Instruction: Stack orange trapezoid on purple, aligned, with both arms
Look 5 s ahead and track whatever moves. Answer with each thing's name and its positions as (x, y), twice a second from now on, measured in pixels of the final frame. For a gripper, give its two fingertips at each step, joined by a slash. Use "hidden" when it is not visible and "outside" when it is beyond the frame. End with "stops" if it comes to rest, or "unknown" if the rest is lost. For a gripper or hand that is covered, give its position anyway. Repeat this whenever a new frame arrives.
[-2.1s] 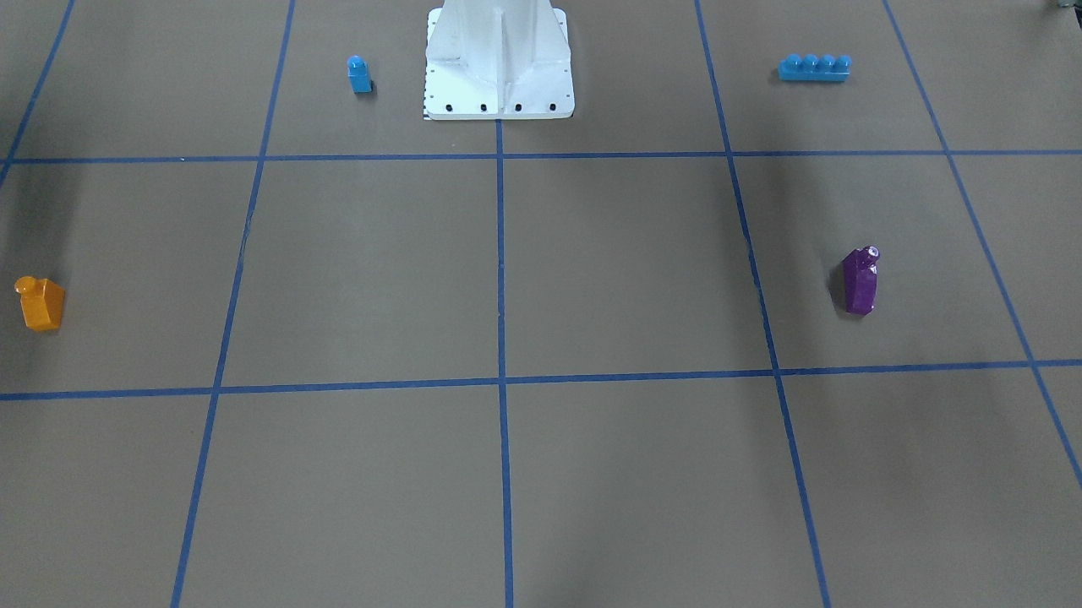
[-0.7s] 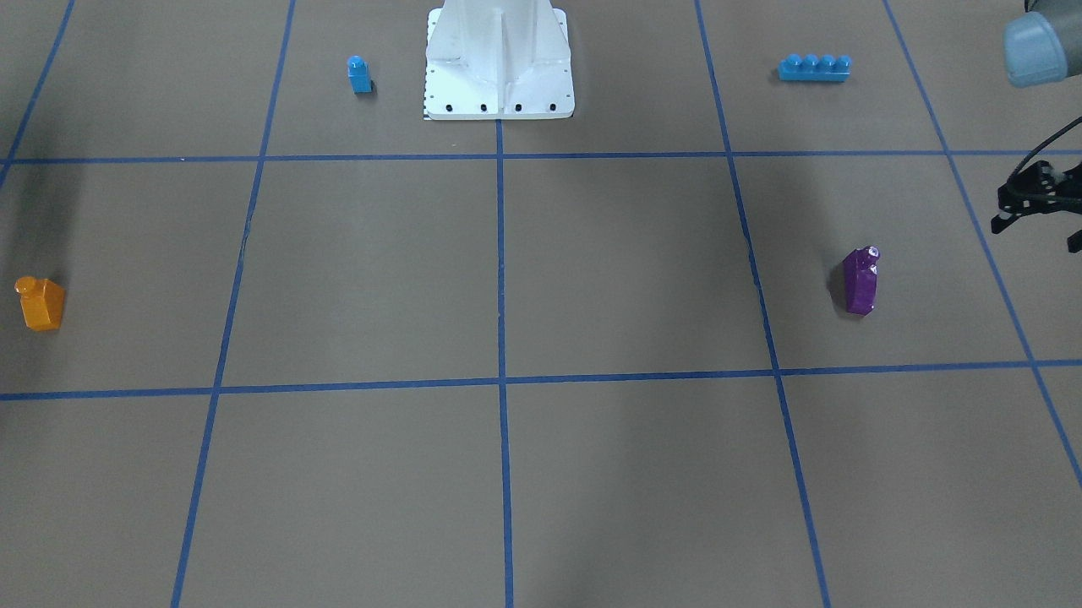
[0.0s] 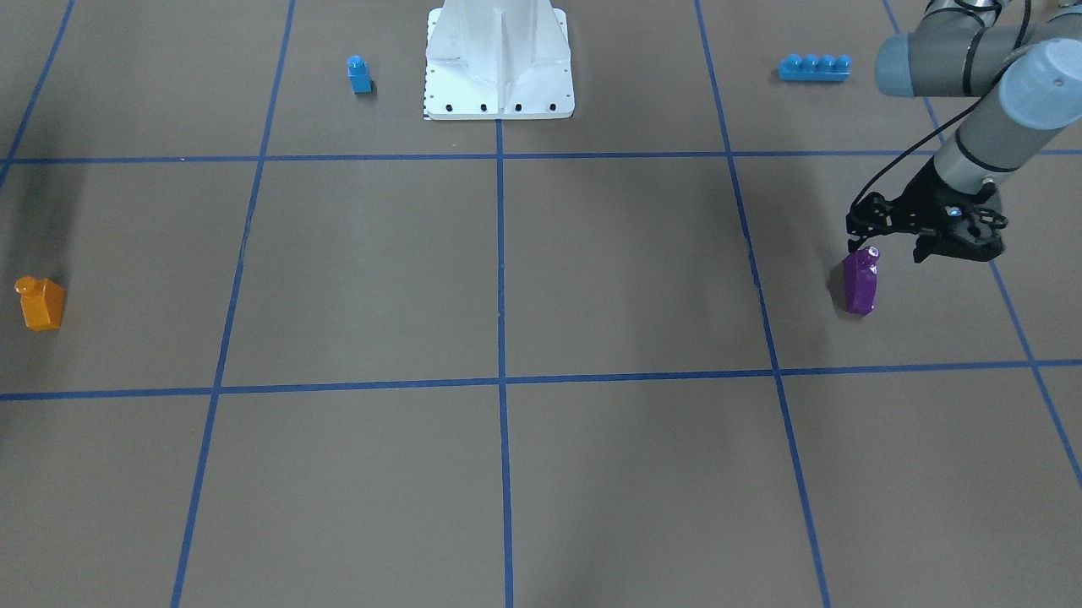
purple trapezoid block: (861, 280) (861, 280) (861, 280) (861, 280) (857, 279) (834, 272) (716, 292) (565, 321) (525, 330) (509, 336) (501, 336)
robot's left gripper: (912, 261)/(851, 251) (890, 264)/(832, 254) (893, 269)/(836, 259) (884, 271)/(844, 264) (871, 270)/(837, 264) (846, 261)/(824, 255) (751, 268)/(728, 260) (586, 304)/(566, 293) (530, 329)/(512, 317) (528, 330)/(510, 318) (516, 321)/(499, 309)

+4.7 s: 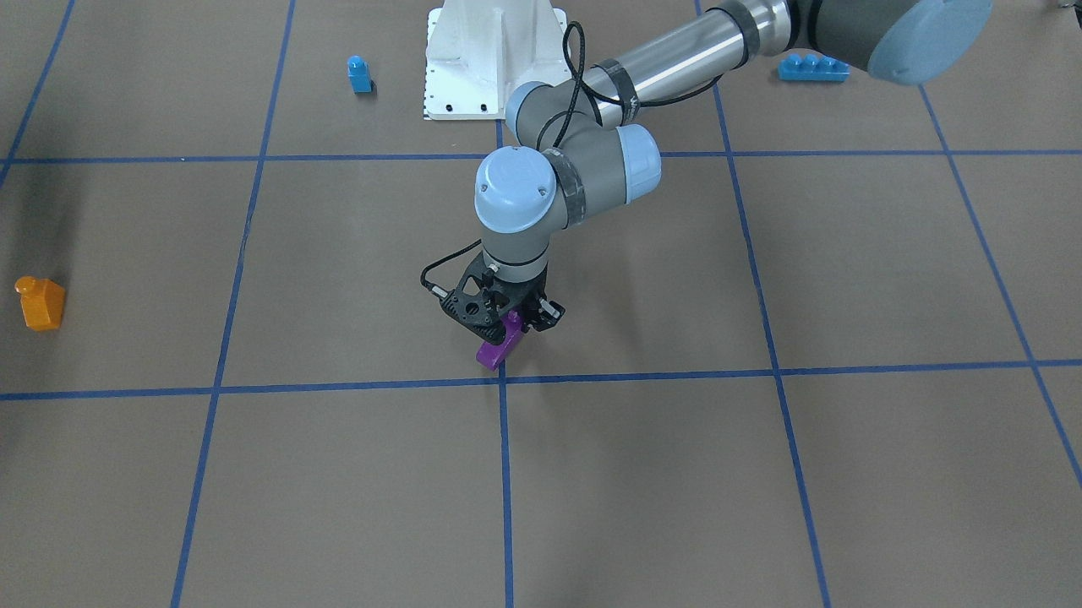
orange trapezoid block: (41, 304) (41, 304) (41, 304) (41, 304) (41, 304) (41, 304) (41, 304) (41, 304) (41, 304) (164, 317) (289, 329)
robot's left gripper: (525, 327)/(507, 316) (514, 320)/(496, 307) (521, 330)/(473, 298) (536, 338)/(475, 304) (581, 315)/(512, 282) (592, 315)/(523, 282) (601, 316)/(533, 284) (601, 315)/(533, 283) (601, 315)/(533, 283) (628, 318)/(559, 286) (767, 347)/(692, 312)
robot's right gripper: outside outside outside outside (37, 288)/outside (68, 296)/(5, 300) (75, 300)/(13, 306) (73, 298)/(21, 303) (70, 300)/(39, 303) (63, 309)/(41, 311) (160, 349)/(135, 348)

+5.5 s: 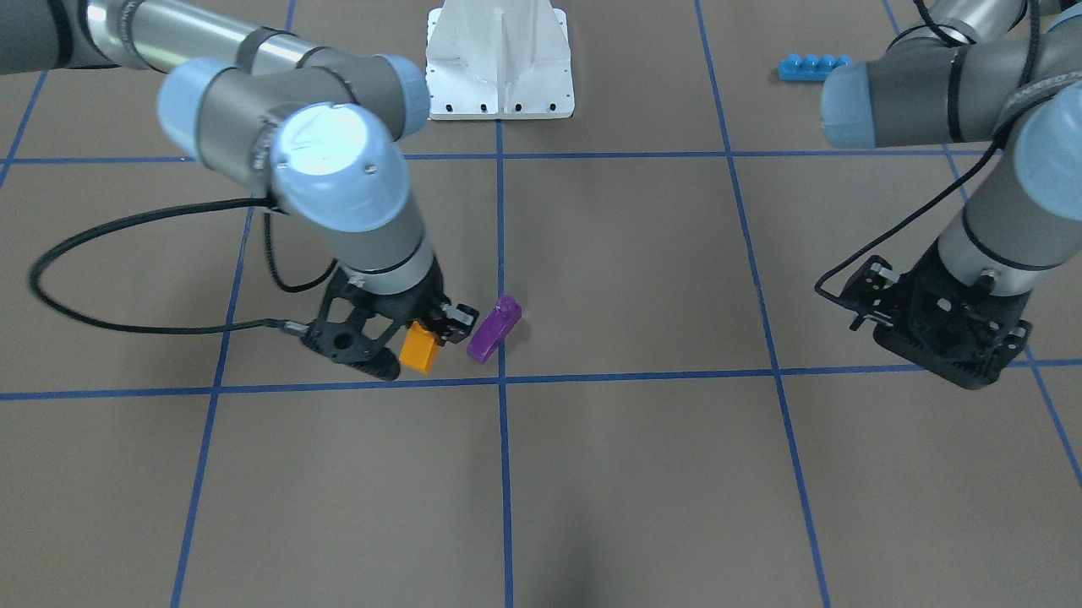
orange trapezoid block: (421, 343) (487, 308) (493, 303) stops
robot's left gripper: (938, 367)/(857, 326) (1014, 345)/(934, 308) (1023, 332)/(944, 297) stops
robot's right gripper: (439, 343)/(414, 333) (511, 312)/(491, 299) (514, 311)/(497, 296) (511, 311)/(495, 296) (512, 310)/(496, 295) (514, 310)/(498, 295) (515, 310)/(499, 295) (514, 313)/(498, 298) (517, 315)/(501, 301) (518, 316)/(501, 301) (540, 324)/(495, 287)

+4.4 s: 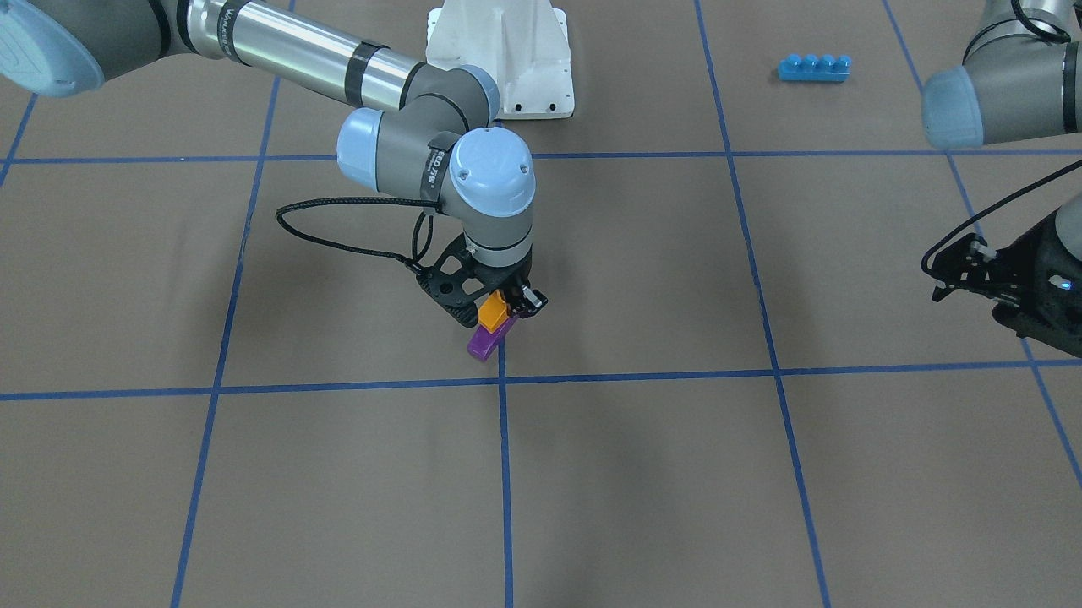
robot's left gripper: (1018, 331)/(939, 297) (1017, 332)/(939, 299) (1022, 333)/(944, 299) outside/(1048, 286) outside outside stops
robot's right gripper: (517, 315)/(501, 301) (538, 325)/(495, 290) (516, 299)/(463, 260) (274, 291)/(202, 269) outside outside outside outside outside outside outside

